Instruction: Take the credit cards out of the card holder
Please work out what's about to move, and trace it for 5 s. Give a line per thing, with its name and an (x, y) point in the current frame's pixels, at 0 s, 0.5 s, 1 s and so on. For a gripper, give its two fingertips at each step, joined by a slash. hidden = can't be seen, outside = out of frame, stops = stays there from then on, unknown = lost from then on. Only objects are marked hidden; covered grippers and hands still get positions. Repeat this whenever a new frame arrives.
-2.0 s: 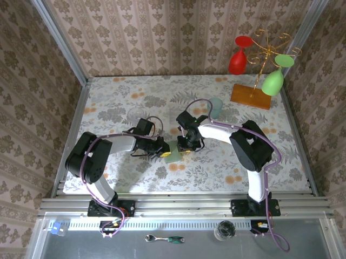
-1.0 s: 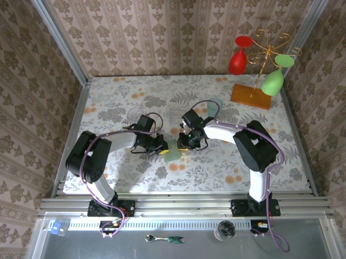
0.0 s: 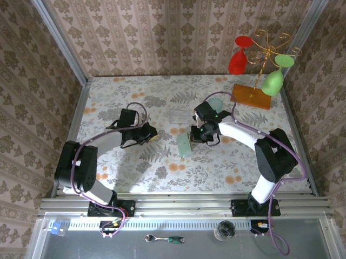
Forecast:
green card holder: (184, 146) (175, 145) (173, 146) (179, 146) (180, 146) (179, 144) (179, 142) (182, 142) stops
robot's left gripper: (157, 135)/(158, 134) (154, 136)/(155, 135) (160, 140)/(160, 140) (165, 144)/(165, 144) (165, 146)/(165, 146) (163, 143)/(163, 143) (164, 143)/(164, 143) stops
robot's right gripper: (192, 141)/(193, 141) (180, 137)/(181, 137) (187, 137)/(187, 137) (198, 143)/(199, 143) (198, 146)/(198, 146) (196, 144)/(197, 144) (198, 140)/(199, 140) (201, 141)/(201, 141) (199, 141)/(205, 141) (202, 142)/(210, 142) (205, 140)/(212, 140)

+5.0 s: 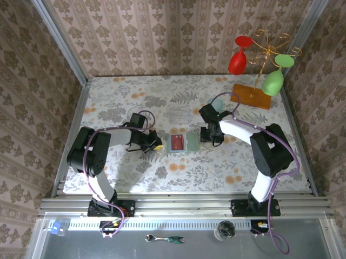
robot's left gripper: (162, 146)/(162, 146) (162, 146)/(162, 145) (164, 141)/(164, 140) (171, 139)/(171, 139) (173, 140)/(173, 139) (173, 139)/(173, 139) (172, 139)/(172, 139) (169, 143)/(169, 143) stops
robot's right gripper: (205, 140)/(212, 140) (207, 141)/(215, 141) (208, 141)/(216, 141) (201, 131)/(209, 131) (189, 138)/(202, 138) (188, 141)/(200, 141) (185, 140)/(195, 141) (184, 136)/(194, 137) (175, 138)/(179, 139) (175, 141)/(178, 142) (177, 141)/(180, 142)

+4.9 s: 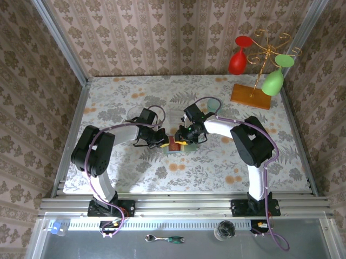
red credit card: (174, 143) (175, 143) (175, 143) (176, 143) (176, 143) (177, 143) (178, 142) (180, 142) (185, 140) stops
robot's right gripper: (176, 141)/(180, 142) (178, 140)/(181, 141) (179, 140)/(184, 142) (180, 139)/(184, 140) (180, 140)/(183, 141) (178, 140)/(181, 141) (179, 141)/(180, 142) (184, 140)/(185, 140) (187, 137)/(187, 137) (184, 140)/(185, 141) (185, 142)/(186, 142)

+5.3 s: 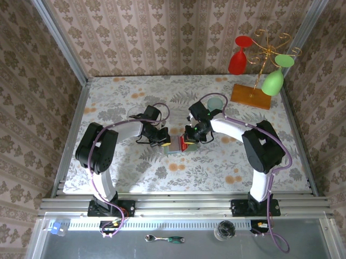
red credit card: (184, 142) (185, 137) (184, 124) (182, 111) (182, 111) (180, 114) (180, 117) (181, 120) stops
robot's left gripper: (170, 143)/(170, 143) (166, 134)/(166, 134) (158, 128)/(158, 128) (154, 126)/(154, 126) (153, 127)/(153, 127) (153, 127)/(153, 127) (152, 129)/(152, 129) stops
robot's right gripper: (186, 142)/(186, 142) (187, 136)/(188, 136) (189, 122)/(189, 122) (185, 109)/(185, 109) (184, 109)/(184, 109) (182, 113)/(182, 113) (183, 116)/(183, 116) (182, 118)/(182, 117) (181, 118)/(181, 114) (179, 121)/(180, 113) (180, 114)/(181, 109)

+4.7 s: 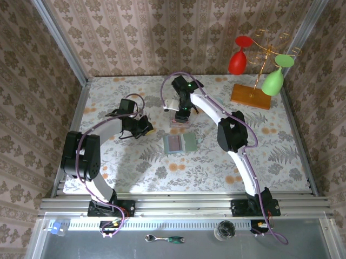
robot's left gripper: (153, 130)/(153, 130) (153, 131)/(153, 131) (152, 131)/(153, 131) (153, 131)/(153, 131) (159, 134)/(159, 134) (166, 146)/(166, 146) stops
robot's right gripper: (180, 120)/(181, 113) (180, 110)/(180, 106) (180, 114)/(181, 107) (180, 111)/(181, 104) (181, 116)/(186, 110) (181, 130)/(187, 129) (178, 131)/(185, 132) (173, 135)/(179, 137) (172, 137)/(178, 139) stops

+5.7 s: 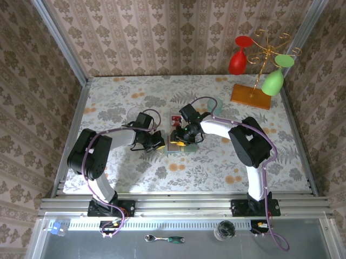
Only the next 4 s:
robot's left gripper: (164, 145)/(164, 145) (164, 146)/(164, 146) (164, 143)/(164, 143) (170, 139)/(172, 137) (172, 140)/(175, 139) (171, 142)/(174, 140) (174, 143)/(176, 141) (178, 138)/(180, 137) (187, 136)/(188, 136)
robot's right gripper: (172, 142)/(177, 143) (175, 142)/(180, 144) (176, 142)/(181, 144) (178, 142)/(182, 144) (178, 142)/(182, 143) (179, 142)/(182, 143) (179, 142)/(183, 143) (184, 133)/(187, 135) (191, 135)/(194, 137)

